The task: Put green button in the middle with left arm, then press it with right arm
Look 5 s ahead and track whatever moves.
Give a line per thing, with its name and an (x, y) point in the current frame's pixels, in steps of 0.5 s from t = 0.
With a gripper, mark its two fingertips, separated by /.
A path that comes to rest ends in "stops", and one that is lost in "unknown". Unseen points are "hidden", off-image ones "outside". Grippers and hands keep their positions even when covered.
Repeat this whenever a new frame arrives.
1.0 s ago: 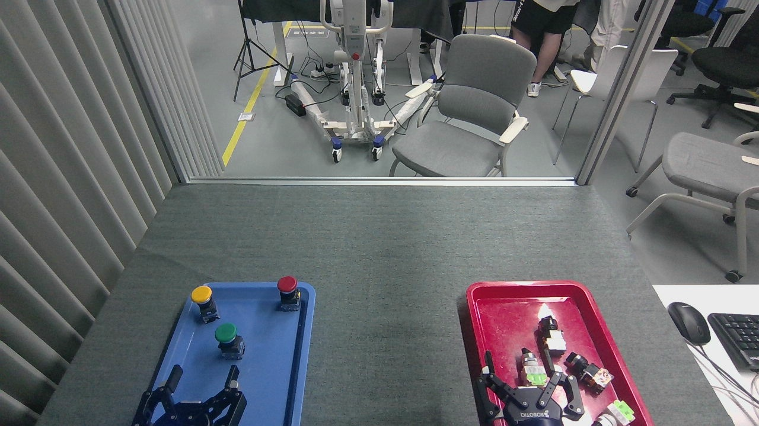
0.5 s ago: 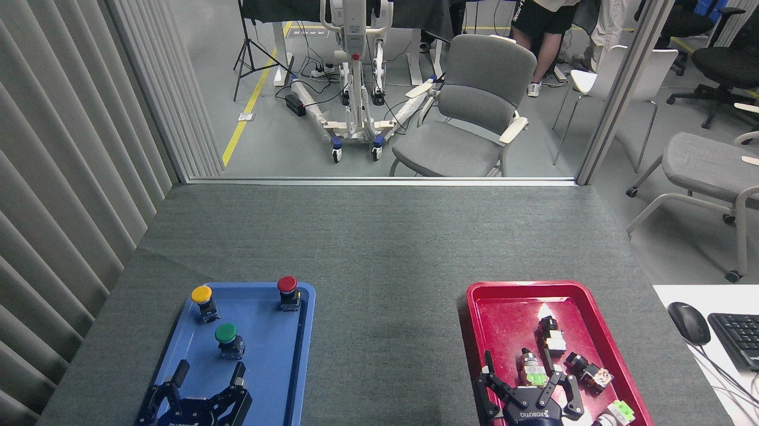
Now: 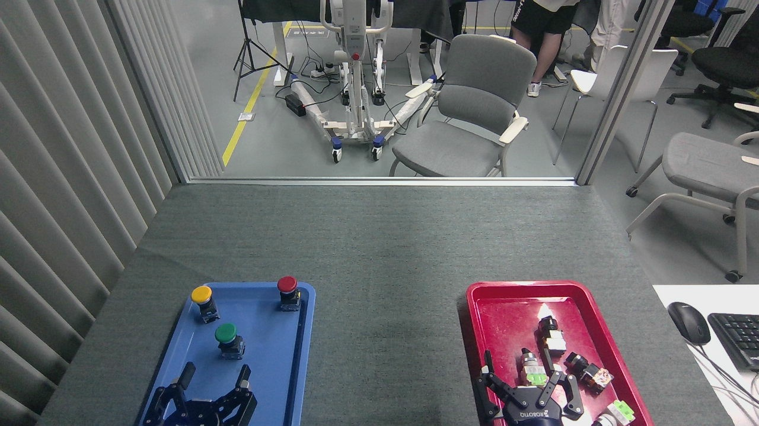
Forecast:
green push button: (229, 342) (229, 342) (229, 342) (229, 342) (229, 342) (229, 342) (229, 342) (229, 342) (245, 332) (372, 336) (393, 366)
robot's left gripper: (193, 359)/(243, 361) (198, 359)/(246, 360) (202, 351)/(252, 353) (207, 352)/(256, 353) (208, 352)/(256, 353) (207, 353)/(255, 354) (206, 341)/(251, 341) (224, 328)/(242, 327) (248, 324)/(248, 324) (382, 322)/(382, 322) (394, 348)/(405, 355)

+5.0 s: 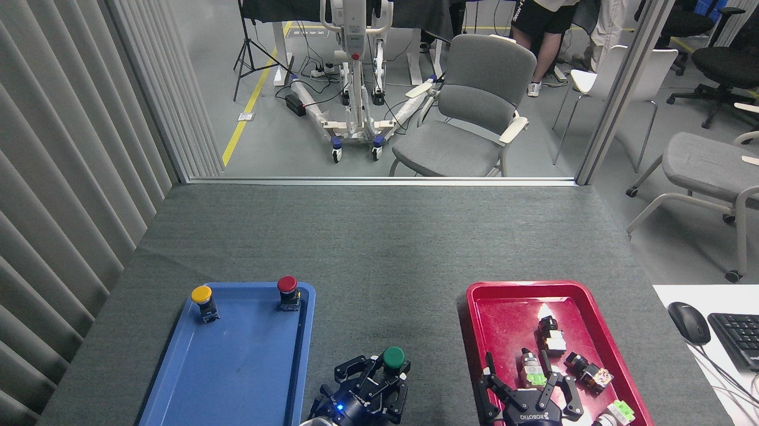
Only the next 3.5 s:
robot's left gripper: (394, 348)/(405, 355) (377, 344)/(417, 366) (258, 346)/(308, 355) (211, 345)/(264, 347) (193, 346)/(247, 345) (183, 349)/(237, 346) stops
robot's right gripper: (538, 351)/(491, 353) (502, 345)/(495, 345) (433, 342)/(433, 342) (414, 360)/(414, 360) (412, 347)/(412, 347) (392, 354)/(392, 354) (392, 345)/(392, 345) (465, 323)/(413, 331)

